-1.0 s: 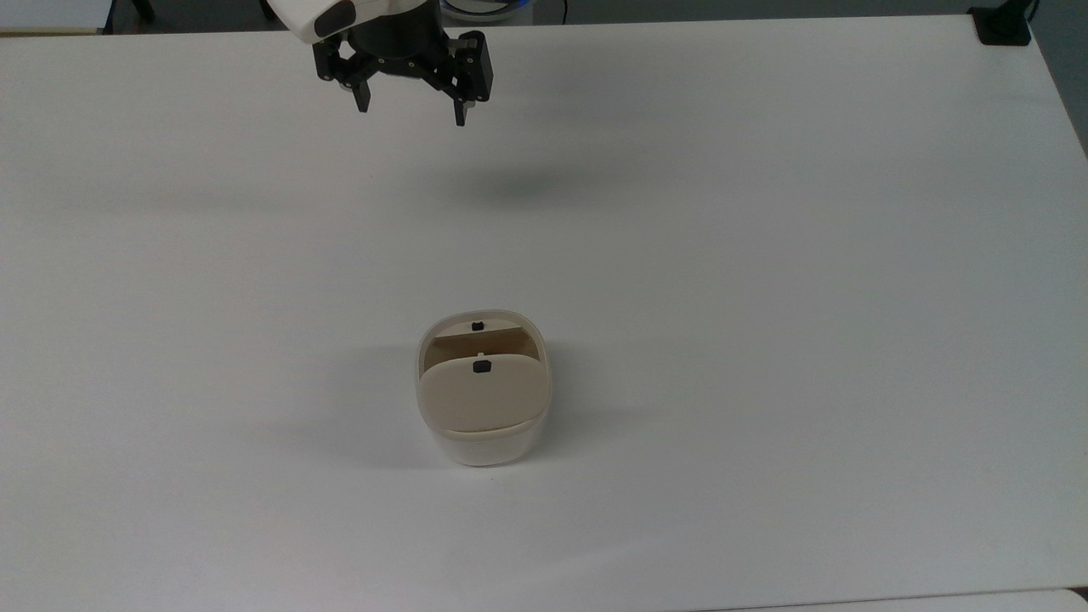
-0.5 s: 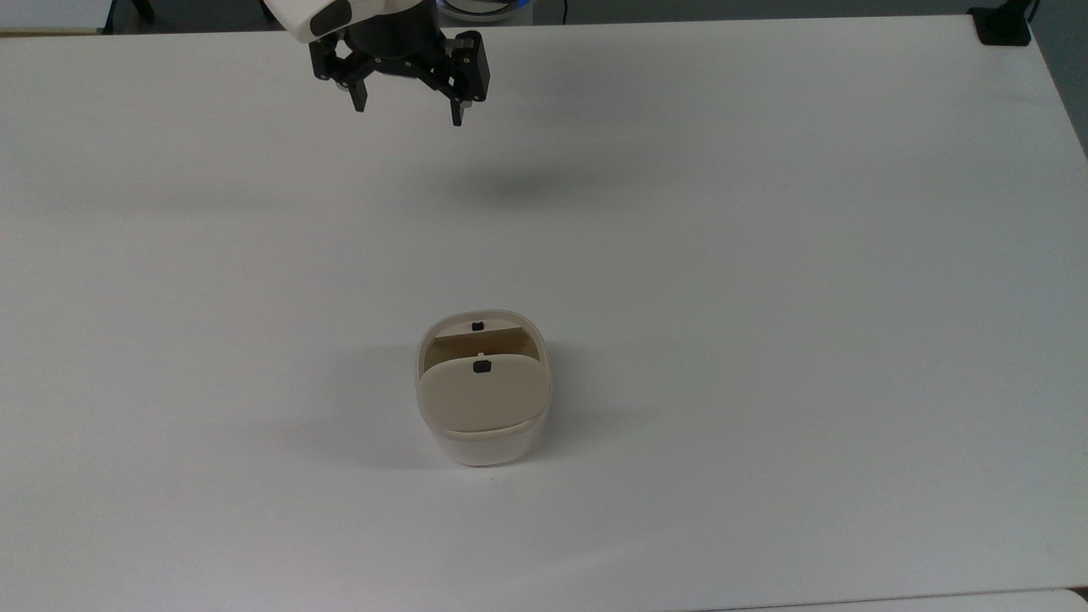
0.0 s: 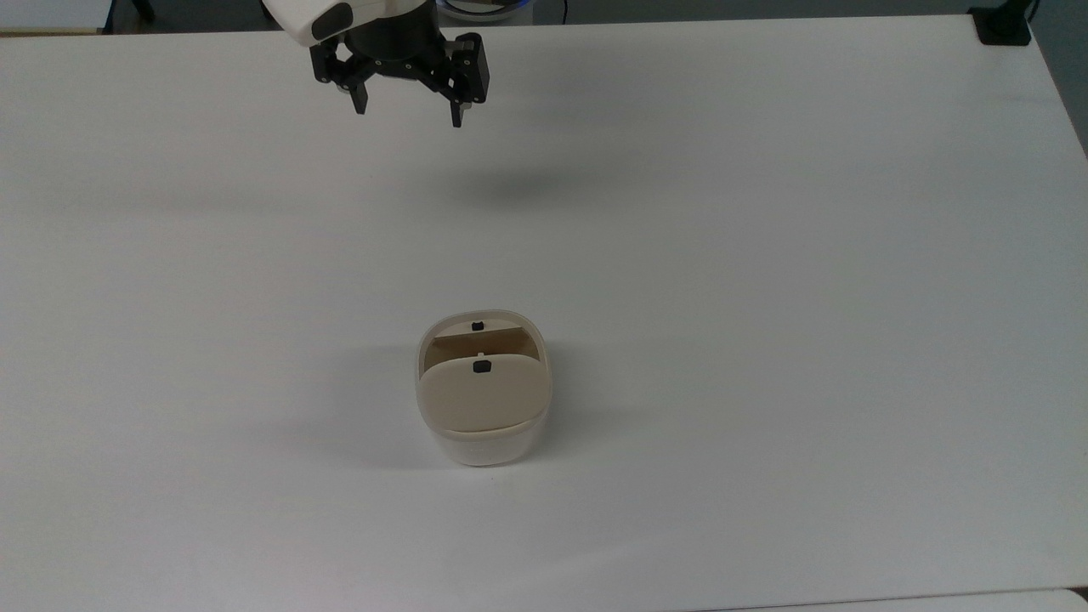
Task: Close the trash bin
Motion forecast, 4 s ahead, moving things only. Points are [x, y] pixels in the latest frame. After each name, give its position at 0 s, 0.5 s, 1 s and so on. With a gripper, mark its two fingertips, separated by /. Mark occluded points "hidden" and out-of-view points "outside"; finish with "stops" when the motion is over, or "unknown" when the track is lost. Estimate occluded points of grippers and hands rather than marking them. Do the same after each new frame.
beige trash bin lid: [484, 393] [484, 393] [484, 393] [484, 391] [483, 382] [483, 373] stops
gripper: [369, 109]/[455, 120] [399, 148]/[419, 149] [426, 255]/[426, 255] [455, 355]/[456, 355] [484, 390]/[485, 390] [488, 346]/[489, 346] [490, 345]/[490, 345] [482, 323]/[494, 323] [406, 131]/[490, 131]

